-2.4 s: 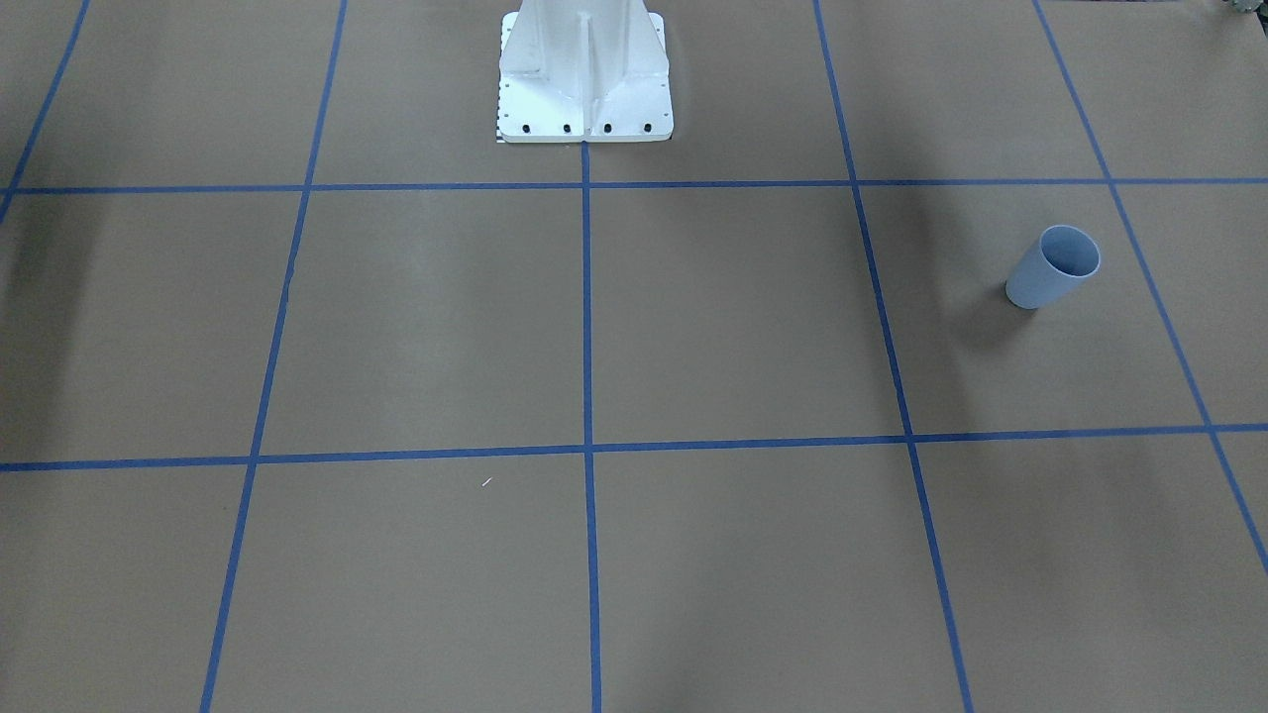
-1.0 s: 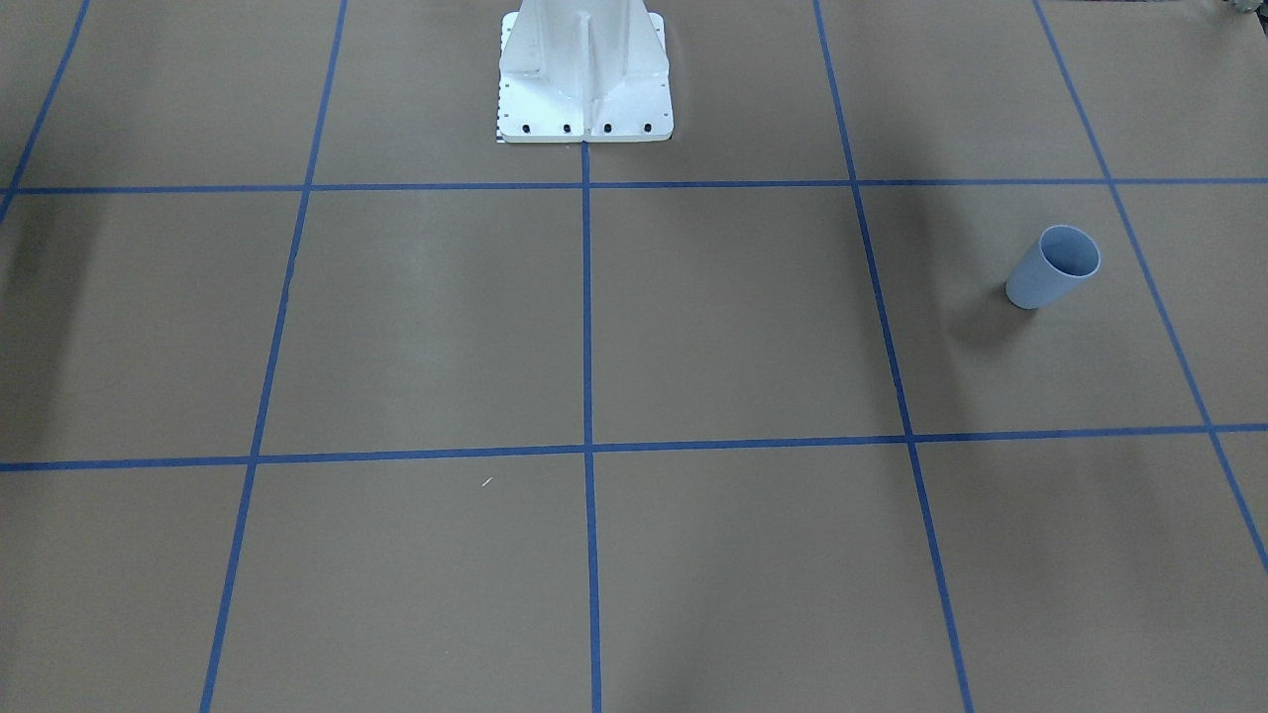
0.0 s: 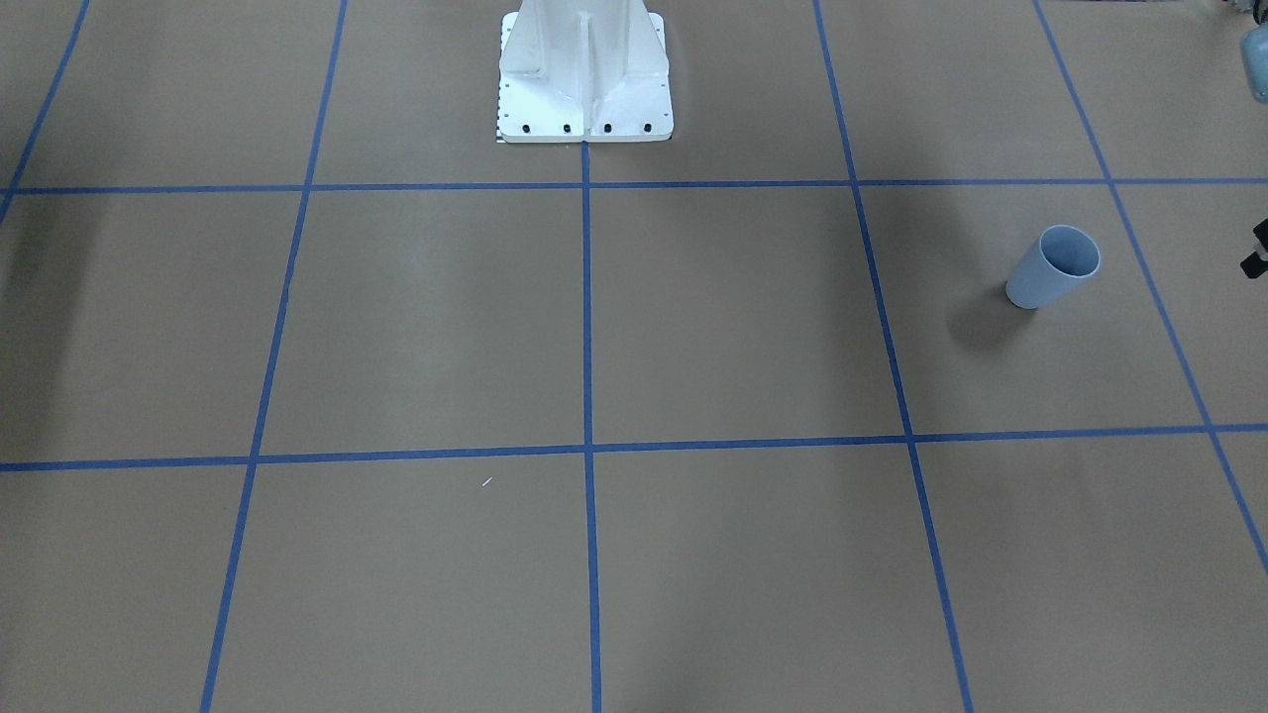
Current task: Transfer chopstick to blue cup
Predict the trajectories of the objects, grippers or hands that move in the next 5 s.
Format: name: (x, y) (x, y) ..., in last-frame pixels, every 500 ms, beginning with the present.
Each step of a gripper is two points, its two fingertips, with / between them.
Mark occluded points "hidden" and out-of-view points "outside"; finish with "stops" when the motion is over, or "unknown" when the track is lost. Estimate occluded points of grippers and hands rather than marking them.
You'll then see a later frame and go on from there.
blue cup: (1052, 267) (1052, 267) (1052, 267) (1052, 267) (1052, 267) (1052, 267) (1047, 270) (1022, 283) (974, 297) (859, 315) (733, 336)
robot's left gripper: outside/(1251, 275) (1214, 267)/(1153, 263) (1154, 266)/(1096, 263) (1134, 265)/(1078, 262) (1128, 261)/(1072, 259) (1115, 261)/(1060, 259) (1086, 266)/(1071, 266) (1067, 262)/(1064, 262) (1011, 296)/(1008, 297) (818, 299)/(814, 300) (657, 306)/(654, 307)

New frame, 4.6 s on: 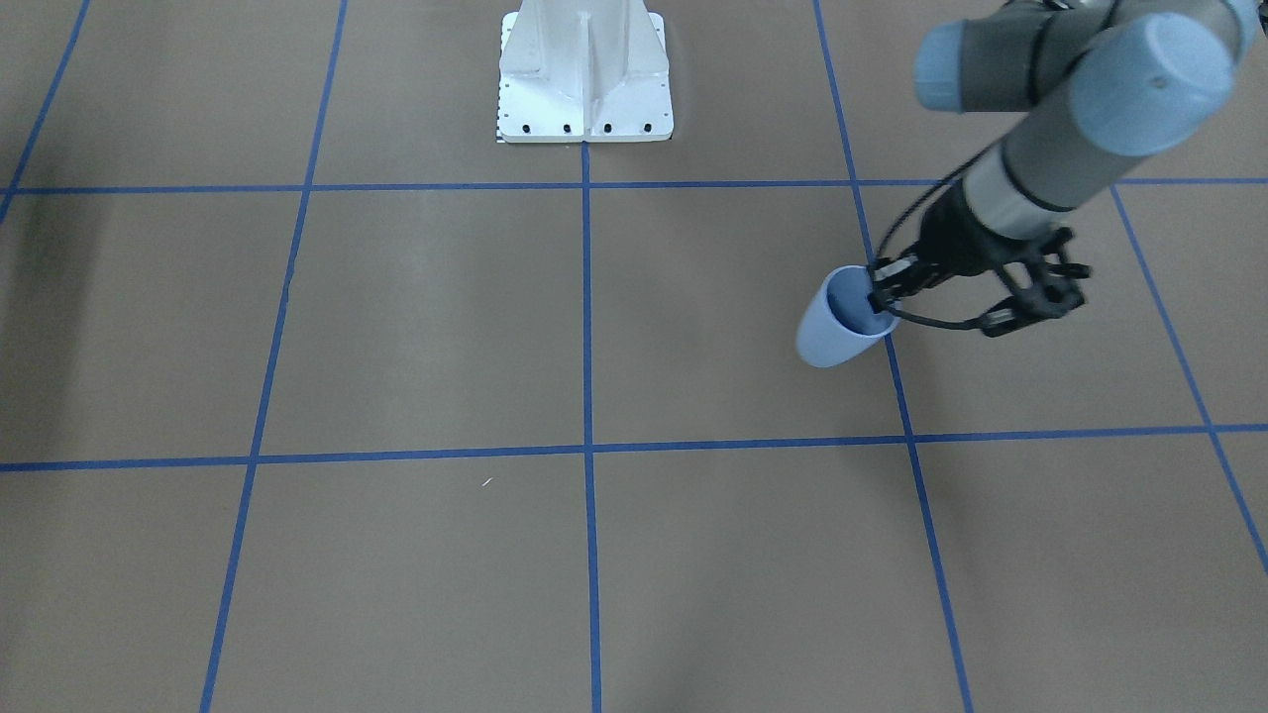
blue cup: (844, 317) (716, 338) (596, 358) (589, 351) stops
robot's left gripper: (786, 296)/(783, 297) (649, 313)/(645, 315) (624, 340)/(621, 341) (617, 334)/(614, 335) (623, 347)/(610, 352) (662, 318)/(592, 342) (691, 297)/(617, 320) (719, 282)/(646, 303) (724, 280)/(652, 301) stops

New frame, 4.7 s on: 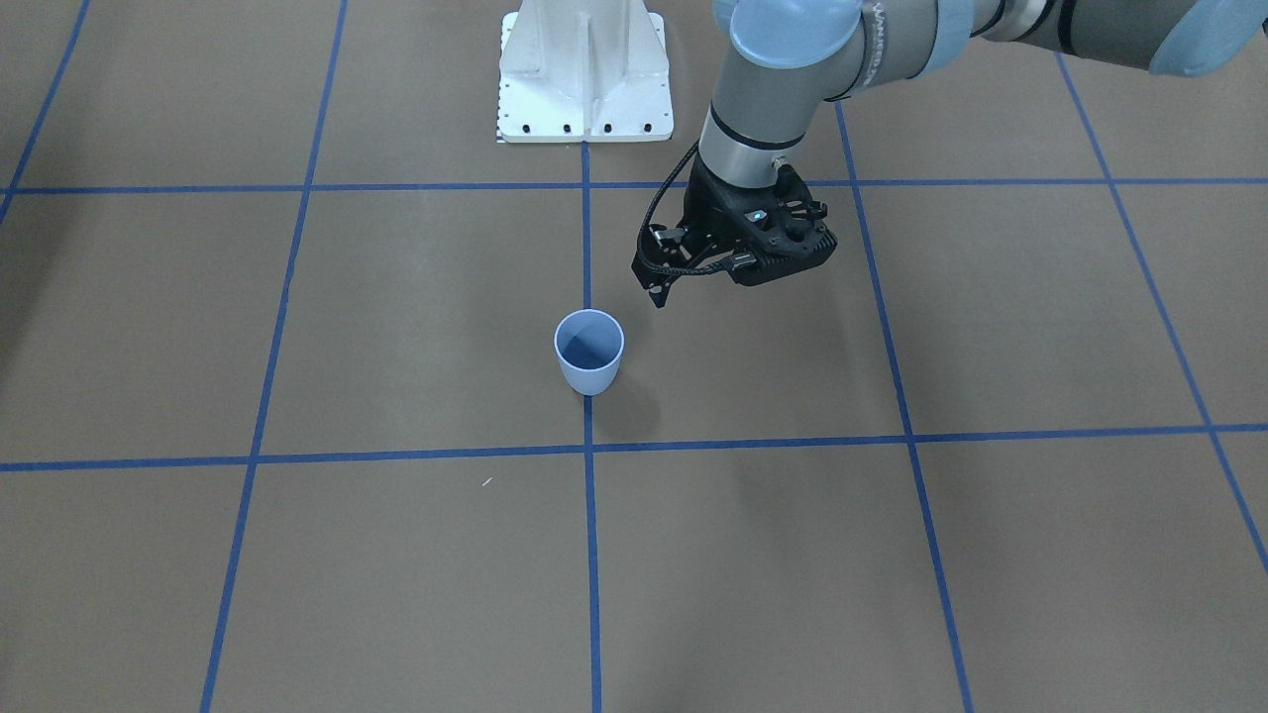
pink chopstick: hidden hidden hidden hidden hidden hidden hidden (38, 349) (128, 330) (298, 294) (469, 258)
robot's left gripper: (731, 280)/(659, 301) (731, 278)/(659, 298) (734, 275)/(662, 295) (736, 276)/(665, 296) (736, 276)/(665, 297) (737, 276)/(666, 297) (773, 280)/(700, 296) (901, 306)/(822, 316) (1014, 322)/(932, 326) (1077, 340)/(993, 343) (1090, 348)/(1006, 351)
robot's right gripper: outside outside outside outside outside outside outside outside (107, 166)/(94, 170) (371, 125)/(360, 129) (463, 163)/(454, 167)

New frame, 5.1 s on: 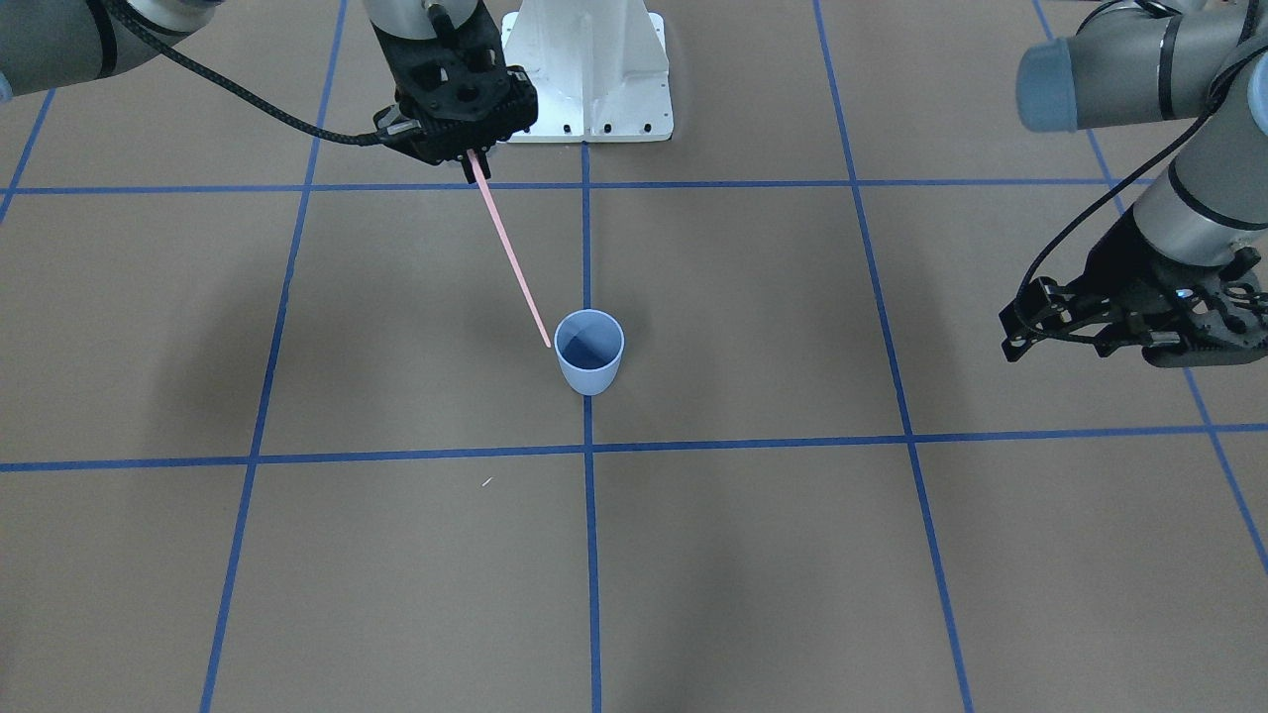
pink chopstick: (509, 250) (529, 260) (550, 270) (570, 281) (576, 292) (583, 303) stops
robot's left gripper: (1094, 351)/(1010, 354) (1106, 357)/(1022, 362) (1110, 360)/(1026, 365) (1114, 361)/(1030, 366) (1114, 361)/(1031, 366) (1115, 361)/(1031, 366) (1133, 361)/(1049, 367) (1165, 351)/(1079, 356) outside/(1212, 316) outside outside
robot's right gripper: (481, 175)/(472, 178) (513, 184)/(504, 187) (528, 187)/(520, 190) (543, 209)/(535, 212) (554, 220)/(546, 223) (569, 212)/(512, 237) (458, 254)/(362, 281) (271, 328)/(170, 348) (1, 341)/outside outside outside

